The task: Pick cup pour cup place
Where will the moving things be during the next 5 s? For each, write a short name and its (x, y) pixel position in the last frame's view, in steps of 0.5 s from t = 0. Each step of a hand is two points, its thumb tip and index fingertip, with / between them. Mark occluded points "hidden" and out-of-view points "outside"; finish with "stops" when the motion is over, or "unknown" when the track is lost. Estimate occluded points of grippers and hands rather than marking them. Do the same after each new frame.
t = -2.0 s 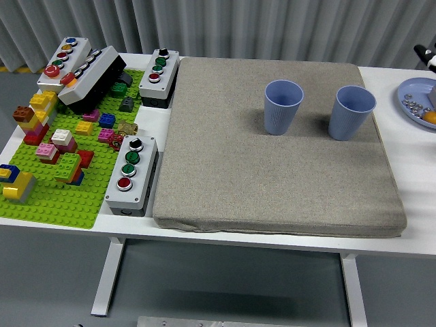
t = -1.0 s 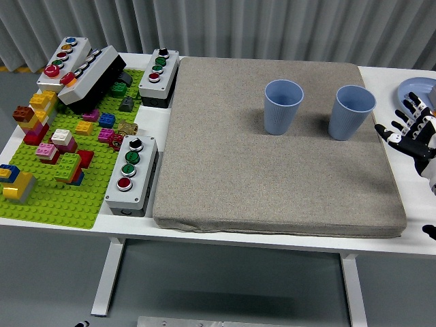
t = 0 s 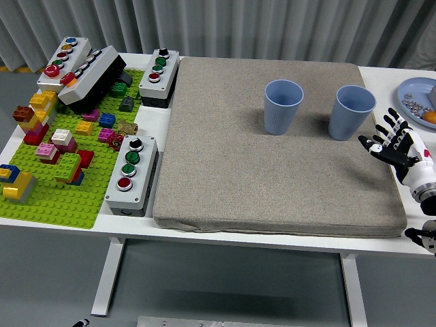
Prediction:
right robot hand: (360, 138)/(390, 110) (352, 133)/(380, 105) (351, 129)/(377, 102) (346, 126)/(373, 99) (347, 124)/(373, 97) (349, 122)/(373, 95) (347, 120)/(371, 94) (347, 119)/(371, 93) (345, 121)/(370, 96) (344, 122)/(368, 100) (342, 122)/(367, 101)

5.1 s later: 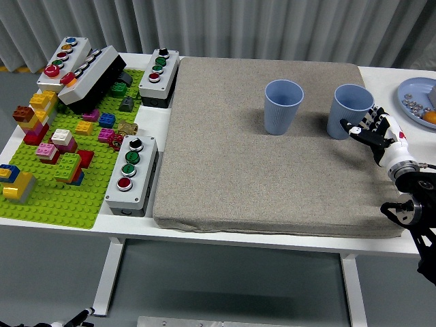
blue plastic cup: (349, 111) (349, 111) (349, 111) (349, 111) (348, 111) (348, 109) (348, 99) (337, 80) (316, 76) stops
right robot hand: (342, 122)/(367, 101) (340, 122)/(365, 101) (339, 121)/(364, 100) (336, 119)/(362, 99) (334, 118)/(361, 98) (333, 117)/(361, 96) (333, 111)/(360, 86) (324, 96)/(349, 66) (306, 98)/(325, 60) (304, 95)/(320, 55) (306, 96)/(321, 54)

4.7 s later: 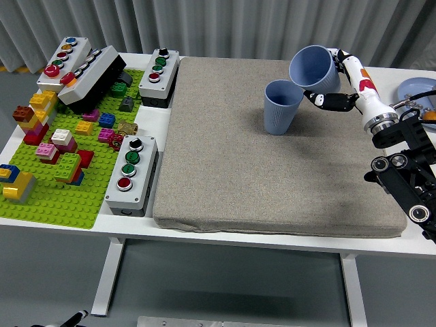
right robot hand: (306, 93)/(322, 53) (306, 98)/(320, 55) (308, 97)/(320, 53) (310, 95)/(320, 52) (310, 94)/(317, 50) (312, 95)/(316, 51) (314, 92)/(314, 49) (313, 91)/(312, 47) (311, 88)/(308, 44) stops

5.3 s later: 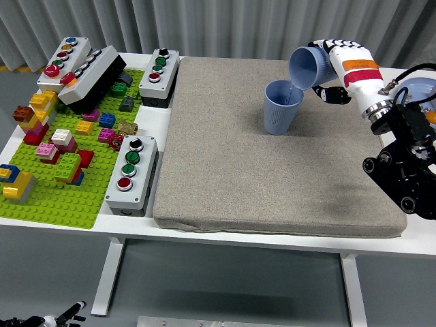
blue plastic cup: (316, 67) (315, 69) (317, 68) (320, 69) (321, 68) (326, 63) (366, 60) (372, 83) (364, 103) (363, 106) (358, 112)
right robot hand: (314, 88)/(309, 44) (315, 89)/(307, 47) (318, 87)/(309, 46) (322, 88)/(311, 47) (323, 87)/(313, 46) (324, 85)/(323, 42) (350, 74)/(376, 45) (355, 88)/(386, 74) (348, 108)/(379, 95) (346, 112)/(377, 98) (341, 119)/(372, 104)

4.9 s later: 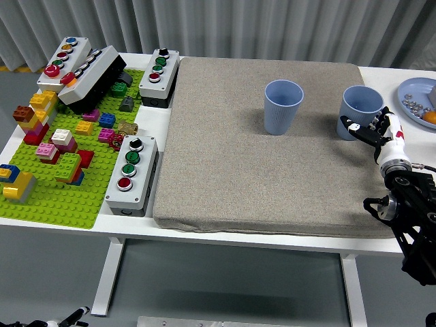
right robot hand: (342, 119)/(373, 104) (338, 119)/(369, 102) (337, 119)/(368, 102) (332, 120)/(365, 103) (340, 125)/(371, 105) (349, 143)/(379, 113) (364, 124)/(396, 93) outside outside outside outside

